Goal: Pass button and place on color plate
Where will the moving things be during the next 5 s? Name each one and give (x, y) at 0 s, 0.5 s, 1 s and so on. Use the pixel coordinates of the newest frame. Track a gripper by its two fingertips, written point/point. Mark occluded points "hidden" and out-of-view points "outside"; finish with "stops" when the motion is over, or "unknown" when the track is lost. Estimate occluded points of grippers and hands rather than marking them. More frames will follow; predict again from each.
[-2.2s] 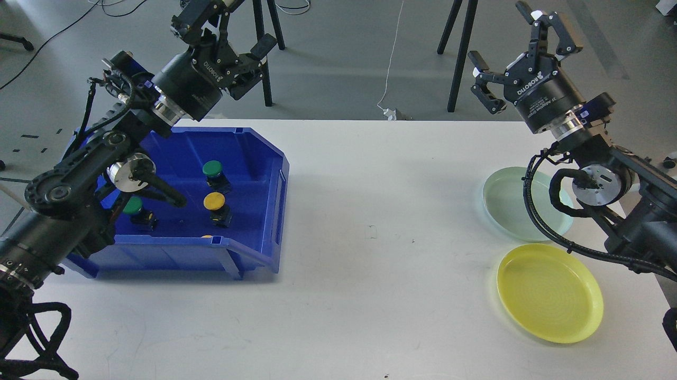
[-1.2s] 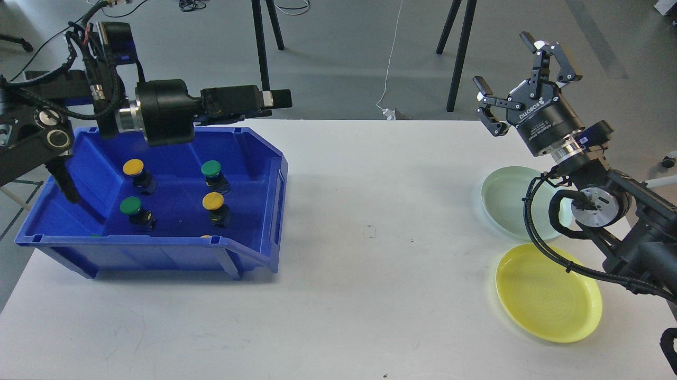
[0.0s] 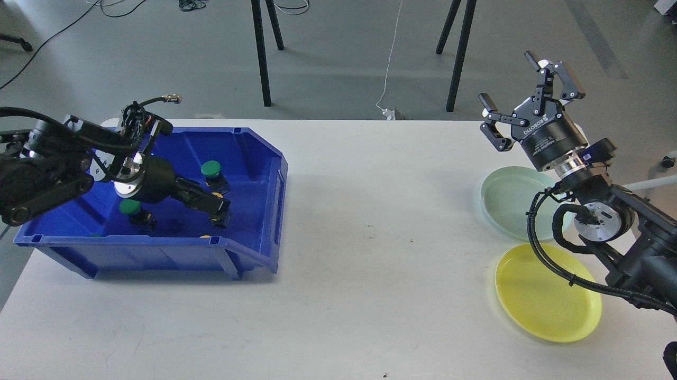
yellow push button: (217, 209) (214, 207) (211, 205) (210, 186) (245, 121) (375, 157) (378, 155) (379, 155) (379, 155) (382, 157) (424, 177)
robot's left gripper: (222, 201)/(191, 186) (224, 205)/(200, 194) (218, 200)/(215, 199) (200, 194)/(199, 193) (240, 102)/(239, 103) (366, 151)/(366, 153) (367, 152)/(367, 154) (367, 152)/(367, 154) (367, 152)/(367, 153) (364, 145)/(361, 166) (359, 134)/(357, 164)
robot's right gripper: (528, 55)/(485, 93) (533, 56)/(489, 94) (534, 63)/(491, 99) (536, 65)/(492, 101) (547, 66)/(501, 101) (457, 130)/(430, 169) (423, 134)/(392, 175) (407, 130)/(377, 170) (386, 140)/(378, 150) (383, 149)/(383, 149) (419, 158)/(419, 158)

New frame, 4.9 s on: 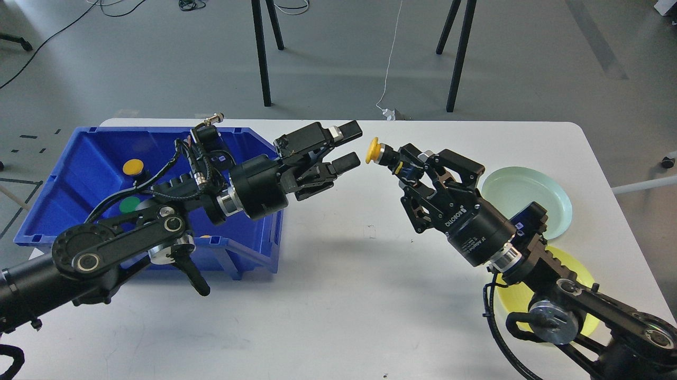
yellow push button: (397, 160) (551, 251) (565, 274) (571, 291) (574, 302) (574, 302) (574, 302) (574, 302) (574, 302) (574, 302) hidden
green push button: (137, 213) (137, 213) hidden hidden (137, 213) (137, 213) (137, 213) (138, 213) (150, 202) (244, 119) (367, 141)
robot's left gripper: (359, 134)/(357, 164) (359, 134)/(358, 164) (358, 135)/(356, 165) (358, 134)/(356, 165) (256, 101)/(254, 131) (139, 176)/(105, 169) (143, 200)/(108, 193) (147, 205)/(121, 201) (141, 203)/(137, 203) (218, 97)/(216, 99) (366, 136)/(366, 139)
robot's right gripper: (395, 153)/(395, 153) (553, 240)/(551, 244) (572, 261)/(564, 280) (579, 269)/(563, 305) (609, 201)/(569, 237) (654, 88)/(588, 123) (654, 88)/(588, 123) (653, 90)/(587, 126) (653, 93)/(588, 128) (657, 90)/(589, 126) (493, 123)/(457, 163)

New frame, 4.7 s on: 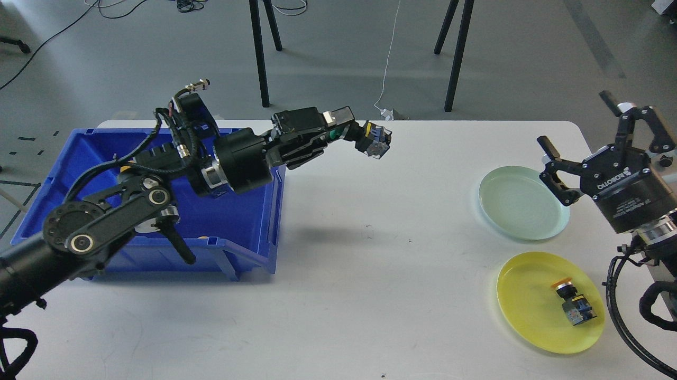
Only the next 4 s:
green push button: (361, 137) (372, 144) (377, 147) (375, 148) (389, 144) (453, 156) (538, 178) (543, 183) (509, 192)
robot's left gripper: (343, 122)/(343, 125) (367, 137)/(366, 140) (366, 136)/(365, 139) (365, 132)/(364, 142) (362, 122)/(359, 147) stops
robot's right gripper: (612, 93)/(553, 133) (432, 120)/(399, 160) (386, 129)/(367, 154) (377, 140)/(377, 140) (378, 140)/(378, 140) (536, 147)/(536, 147) (543, 168)/(544, 176) (550, 168)/(554, 185) (551, 161)/(556, 191)

